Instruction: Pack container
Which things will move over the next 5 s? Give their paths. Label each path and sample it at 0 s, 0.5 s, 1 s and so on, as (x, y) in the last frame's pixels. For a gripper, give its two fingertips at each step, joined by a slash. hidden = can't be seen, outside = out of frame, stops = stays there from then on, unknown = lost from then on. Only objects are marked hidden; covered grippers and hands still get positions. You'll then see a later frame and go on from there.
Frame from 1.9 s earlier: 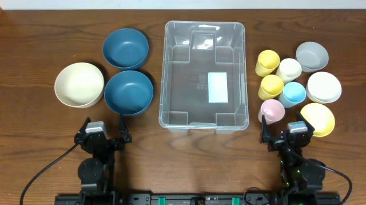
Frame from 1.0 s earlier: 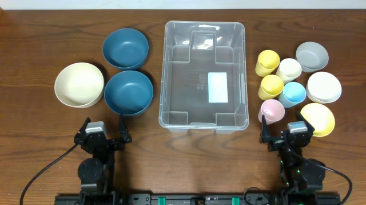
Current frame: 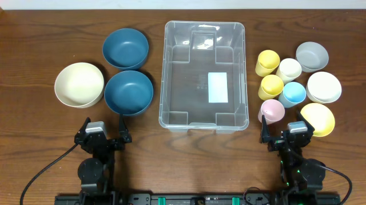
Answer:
robot's left gripper: (90, 118)/(120, 114) (90, 118)/(120, 114) (90, 118)/(120, 114) (90, 118)/(120, 114) (90, 118)/(120, 114) (90, 118)/(120, 114) (91, 117)/(121, 114) (87, 109)/(120, 107) (67, 66)/(106, 64) (85, 69)/(116, 65) (37, 103)/(55, 79)

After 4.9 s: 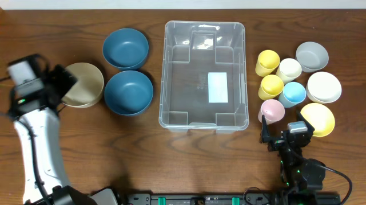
large cream bowl: (79, 85) (79, 85) (79, 85) (79, 85) (79, 85) (72, 85) (65, 67) (119, 29) (186, 23) (208, 39) (208, 56)
robot's left gripper: (42, 98)/(63, 76) (54, 108)/(68, 88) (63, 107)/(70, 95) (63, 106)/(68, 97) (64, 104)/(67, 99) (62, 105)/(63, 104) (40, 87)/(40, 87) (98, 23)/(99, 22) (166, 10)/(167, 10) (186, 36)/(187, 36) (182, 43)/(191, 45)

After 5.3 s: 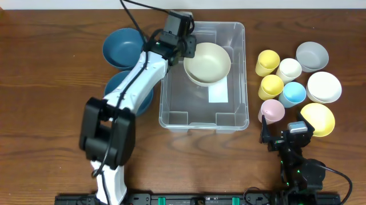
dark blue bowl: (129, 93) (129, 93) (129, 93) (129, 93) (130, 94) (140, 88) (161, 69) (182, 51) (200, 41) (213, 45) (211, 55)
robot's left gripper: (181, 39)/(192, 41) (111, 28)/(132, 26) (70, 82)/(99, 72) (94, 100)/(117, 92) (110, 105)/(114, 104) (112, 106)/(112, 106) (98, 83)/(99, 83) (141, 43)/(142, 43) (185, 19)/(185, 19) (192, 40)/(193, 40) (190, 50)/(192, 50)

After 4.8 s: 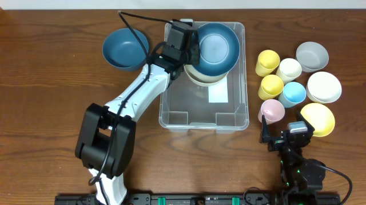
dark blue bowl: (214, 50) (208, 60) stops
dark blue bowl: (126, 50) (126, 50) (126, 50) (126, 50) (126, 50) (126, 50) (126, 50) (126, 50) (126, 50) (126, 50) (144, 47)
robot's left gripper: (191, 46)/(192, 46) (186, 49)/(196, 49) (166, 24)/(172, 24) (183, 29)/(183, 29) (191, 38)/(192, 38) (191, 43)/(192, 43) (153, 20)/(153, 20) (80, 42)/(96, 29) (102, 64)/(115, 51) (107, 66)/(115, 59) (112, 65)/(112, 65)

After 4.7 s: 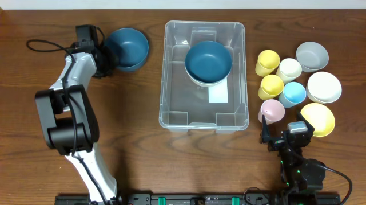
dark blue bowl: (126, 50) (155, 46) (184, 42) (202, 44) (207, 56) (209, 60) stops
robot's left gripper: (110, 68)/(115, 63) (106, 56)/(107, 55) (139, 30)/(139, 30) (185, 48)/(186, 48) (184, 51)/(196, 51) (162, 39)/(175, 38) (65, 56)/(93, 42) (53, 60)/(80, 44) stops

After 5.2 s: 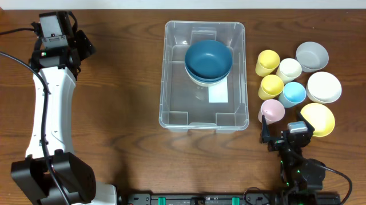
pink cup: (272, 112) (272, 112) (272, 112) (272, 112) (272, 112) (272, 112) (272, 112) (271, 112) (271, 112) (271, 114) (273, 102)
robot's right gripper: (263, 115)/(296, 112) (263, 115)/(296, 112) (265, 115)/(297, 112) (273, 111)/(307, 111) (305, 104)/(344, 114) (283, 100)/(310, 106) (289, 108)/(310, 121) (279, 115)/(299, 127) (277, 113)/(292, 121) (279, 118)/(282, 119) (279, 123)/(279, 123)

